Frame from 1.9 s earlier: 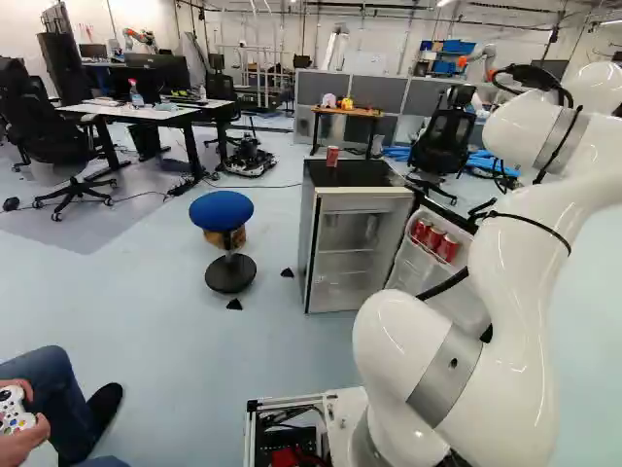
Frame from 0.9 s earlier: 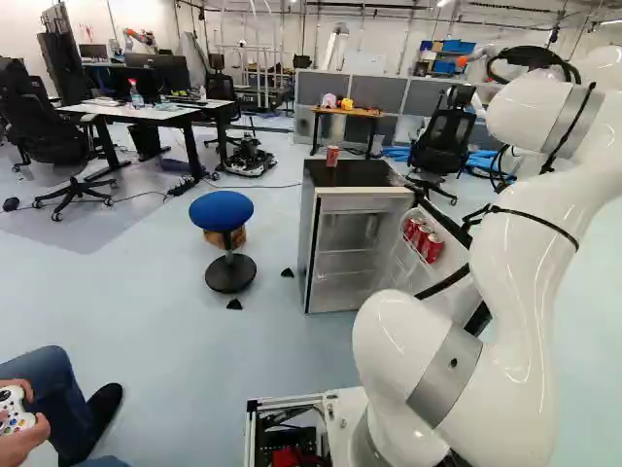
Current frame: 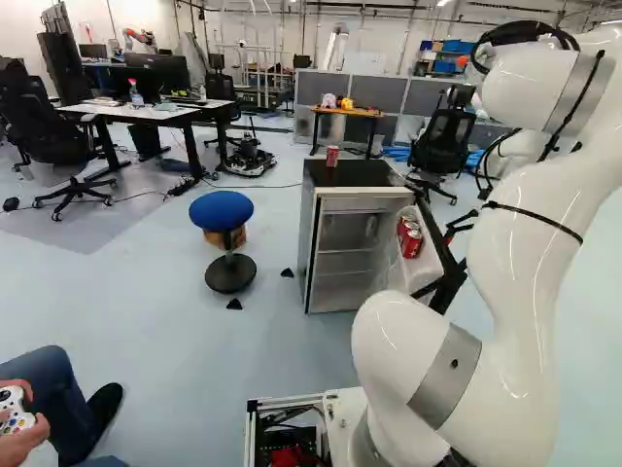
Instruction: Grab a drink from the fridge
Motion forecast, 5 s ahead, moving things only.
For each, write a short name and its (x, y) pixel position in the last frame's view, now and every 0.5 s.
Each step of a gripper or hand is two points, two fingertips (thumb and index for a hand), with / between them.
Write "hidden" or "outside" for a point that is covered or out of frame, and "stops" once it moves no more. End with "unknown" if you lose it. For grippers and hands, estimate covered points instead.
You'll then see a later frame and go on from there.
black mini fridge door: (420, 284) (411, 285) (403, 287) (395, 286) (388, 286) (380, 284) (372, 280) (367, 276) (364, 270) (363, 265) (363, 261)
robot's right gripper: (444, 250)/(489, 277) (435, 254)/(480, 282) (426, 257)/(471, 285) (417, 260)/(463, 287) (408, 263)/(454, 289) (395, 262)/(441, 285) (382, 256)/(425, 275) (368, 246)/(410, 261) (356, 233)/(395, 244) (346, 225)/(384, 234) (337, 220)/(374, 227)

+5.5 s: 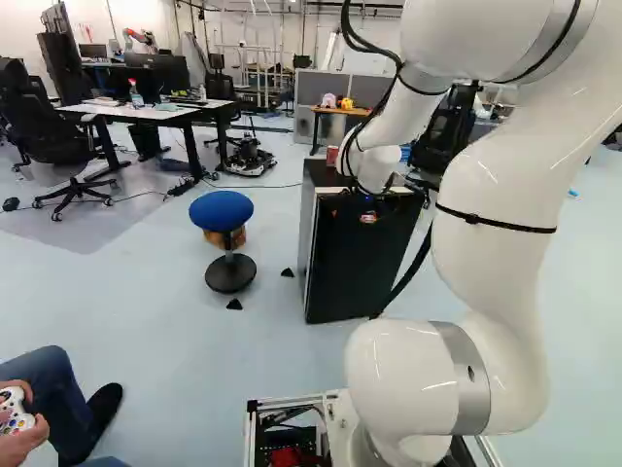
hand on the left: (7, 413)/(30, 401) (6, 414)/(30, 401) (5, 415)/(30, 402) (10, 414)/(30, 402) (13, 413)/(30, 402) (8, 397)/(30, 402) stops
hand on the right: (4, 420)/(39, 415) (4, 420)/(39, 415) (4, 419)/(39, 415) (9, 416)/(39, 415) (13, 414)/(39, 415) (15, 413)/(39, 415) (13, 415)/(39, 416) (11, 416)/(39, 416) stops
robot's right gripper: (335, 213)/(370, 219) (334, 209)/(369, 215) (335, 207)/(369, 213) (335, 213)/(370, 219) (336, 210)/(372, 216) (333, 195)/(370, 200) (328, 175)/(363, 178) (327, 160)/(361, 163) (328, 153)/(360, 155) (327, 149)/(358, 151) (324, 146)/(354, 148)

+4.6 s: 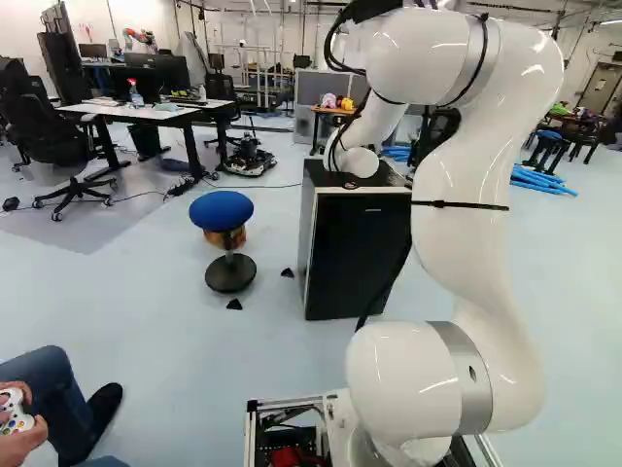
robot's right gripper: (326, 148)/(357, 151) (324, 145)/(353, 147) (322, 143)/(351, 145) (321, 148)/(349, 150) (320, 149)/(348, 151) (319, 149)/(346, 151) (318, 153)/(345, 155) (317, 153)/(344, 154) (319, 153)/(340, 154) (324, 150)/(335, 151) (325, 143)/(336, 144)

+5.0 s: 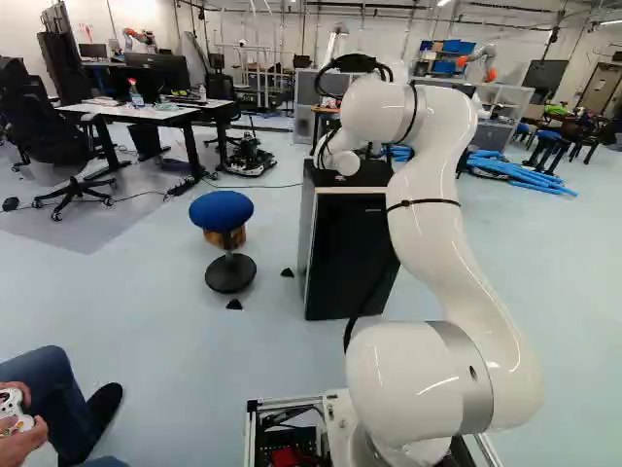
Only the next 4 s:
hand on the left: (3, 398)/(29, 403) (1, 398)/(29, 402) (0, 362)/(8, 349) outside (18, 390)/(35, 388) (17, 400)/(32, 402) (3, 392)/(16, 386) outside (10, 399)/(35, 406)
hand on the right: (17, 419)/(39, 416) (23, 422)/(39, 416) (25, 413)/(40, 416) (17, 416)/(35, 416) (15, 418)/(34, 418) (13, 420)/(31, 419) stops
robot's right gripper: (325, 143)/(336, 144) (326, 136)/(337, 137) (326, 136)/(337, 137) (326, 137)/(337, 138) (326, 139)/(337, 140) (325, 144)/(338, 145) (326, 156)/(339, 156) (327, 172)/(341, 173) (328, 189)/(344, 190)

